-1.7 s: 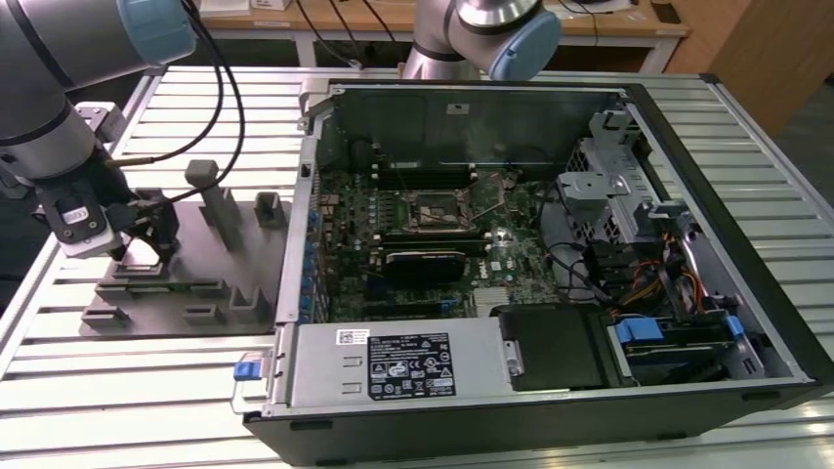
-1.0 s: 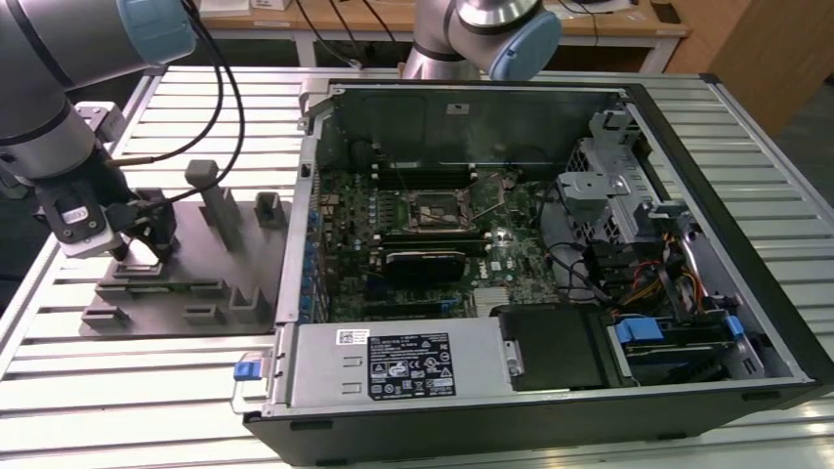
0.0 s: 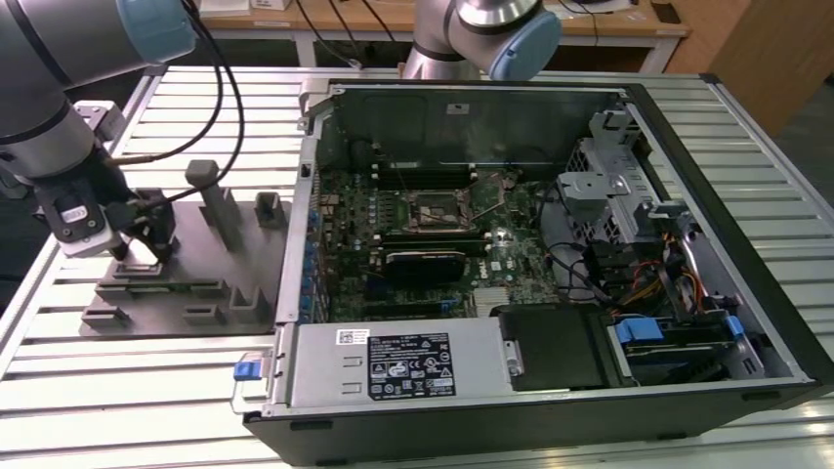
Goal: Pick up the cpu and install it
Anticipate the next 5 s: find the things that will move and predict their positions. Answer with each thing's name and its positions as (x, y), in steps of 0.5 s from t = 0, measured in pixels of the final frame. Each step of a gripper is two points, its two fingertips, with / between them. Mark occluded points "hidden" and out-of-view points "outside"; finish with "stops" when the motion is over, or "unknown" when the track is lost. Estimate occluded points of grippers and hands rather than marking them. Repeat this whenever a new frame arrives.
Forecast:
silver square CPU: (141, 255) (138, 252) (134, 247) (130, 242) (126, 237) (122, 231) (117, 225) (112, 219) (107, 212) (102, 206) (96, 199)
gripper: (165, 255)/(130, 254) (163, 252)/(127, 251) (160, 248)/(124, 247) (157, 244)/(121, 244) (155, 240)/(118, 240) (151, 235)/(114, 235) (146, 228)/(108, 228) (141, 221)/(102, 220) (136, 214)/(96, 213) (131, 207)/(91, 206) (126, 200)/(85, 200)

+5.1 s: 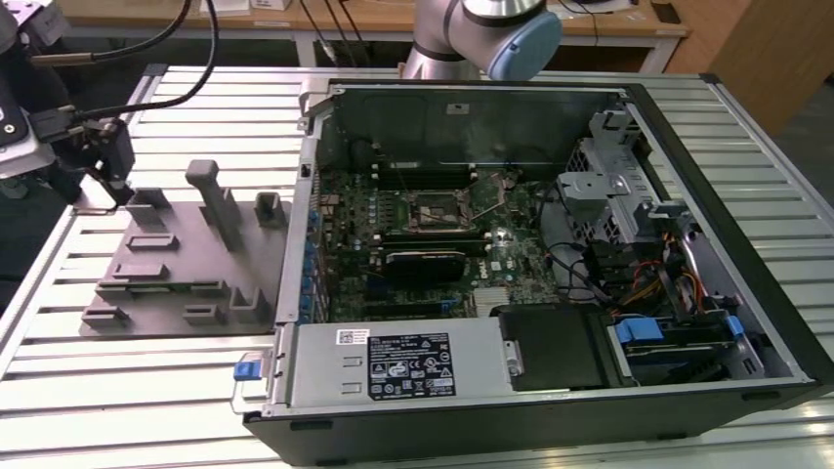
silver square CPU: (95, 198) (90, 192) (85, 185) (79, 179) (74, 173) (70, 167) (65, 161) (60, 156) (56, 151) stops
gripper: (125, 199)/(84, 198) (121, 193)/(79, 192) (116, 186)/(74, 186) (112, 180)/(69, 179) (108, 174)/(64, 173) (104, 168)/(60, 168) (100, 162)/(55, 162) (97, 157)/(51, 157) (93, 152)/(47, 152) (90, 148)/(43, 147) (88, 146)/(41, 145)

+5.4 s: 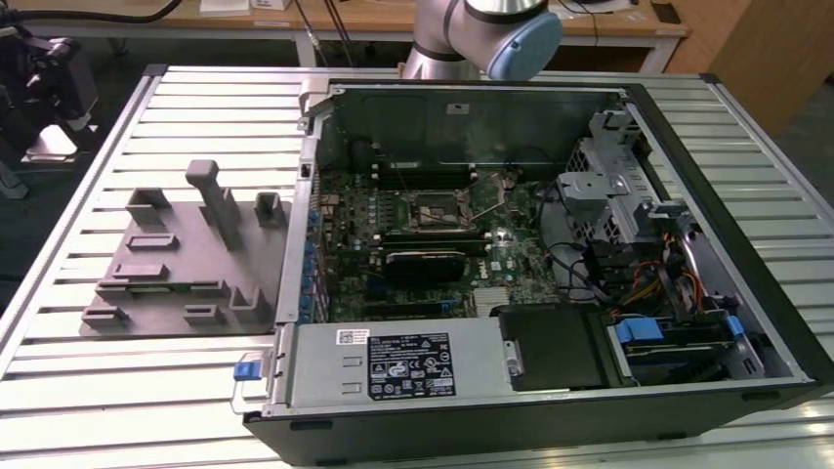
silver square CPU: (51, 145) (55, 145) (61, 145) (66, 145) (72, 145) (78, 145) (85, 145) (91, 145) (98, 145) (104, 144) (111, 143)
gripper: (88, 145)/(41, 145) (92, 145)/(45, 145) (97, 145)/(50, 145) (102, 145)/(55, 145) (107, 145)/(61, 145) (114, 145)/(68, 145) (120, 145)/(74, 145) (126, 145)/(79, 145) (131, 145)/(84, 145) (137, 145)/(91, 145) (143, 145)/(97, 144)

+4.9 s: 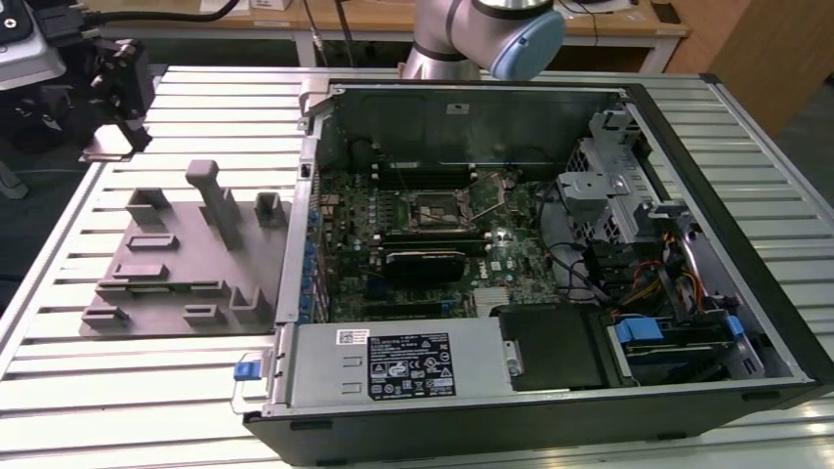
silver square CPU: (110, 143) (116, 143) (123, 143) (131, 143) (140, 143) (147, 143) (154, 143) (161, 143) (170, 143) (178, 143) (186, 142)
gripper: (142, 145)/(95, 145) (149, 145)/(102, 144) (156, 145)/(109, 144) (163, 145)/(117, 144) (171, 145)/(124, 144) (178, 145)/(132, 144) (186, 145)/(140, 144) (193, 145)/(147, 144) (201, 145)/(155, 144) (209, 145)/(163, 144) (217, 145)/(171, 144)

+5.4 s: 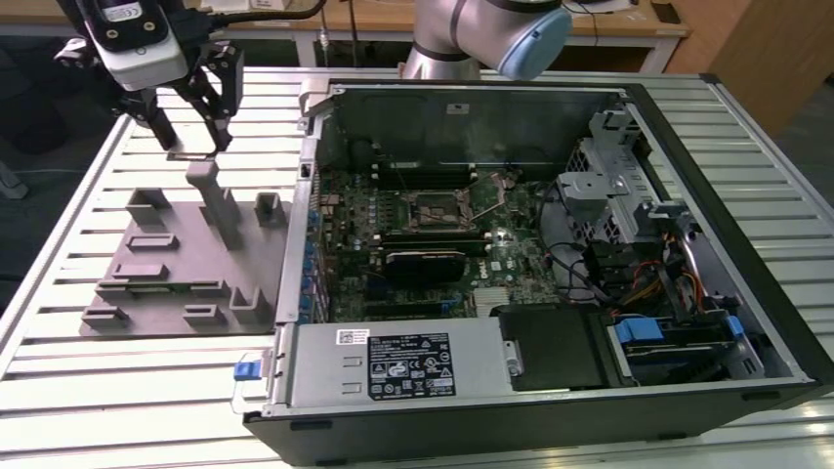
silver square CPU: (193, 142) (202, 142) (211, 142) (220, 142) (228, 142) (236, 142) (244, 142) (252, 142) (260, 142) (268, 141) (277, 141)
gripper: (223, 145)/(177, 144) (231, 145)/(186, 144) (240, 145)/(194, 144) (248, 145)/(203, 144) (256, 145)/(211, 144) (264, 144)/(219, 144) (272, 144)/(226, 144) (279, 144)/(234, 144) (287, 144)/(242, 144) (295, 144)/(250, 144) (304, 144)/(259, 144)

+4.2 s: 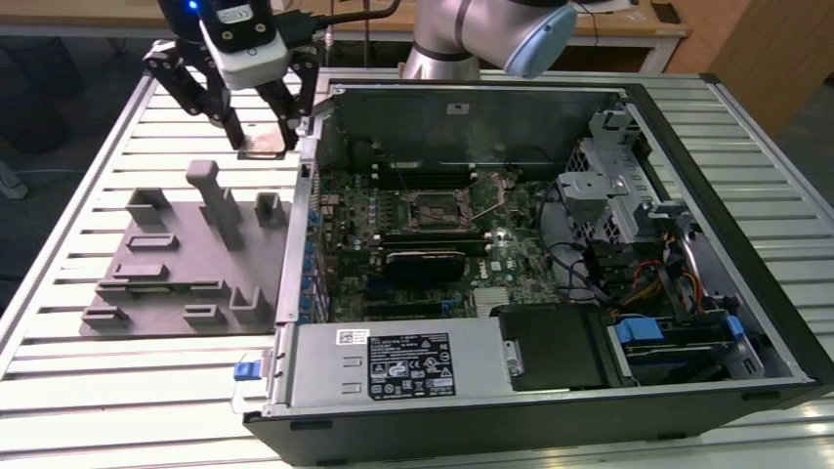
silver square CPU: (263, 142) (272, 141) (281, 141) (291, 141) (300, 141) (309, 141) (318, 141) (326, 141) (335, 141) (352, 140) (376, 139)
gripper: (290, 144)/(245, 144) (299, 144)/(254, 144) (307, 144)/(262, 144) (315, 144)/(271, 144) (325, 144)/(280, 144) (334, 144)/(289, 144) (342, 144)/(298, 144) (350, 144)/(306, 144) (358, 144)/(314, 144) (367, 144)/(323, 144) (407, 144)/(364, 143)

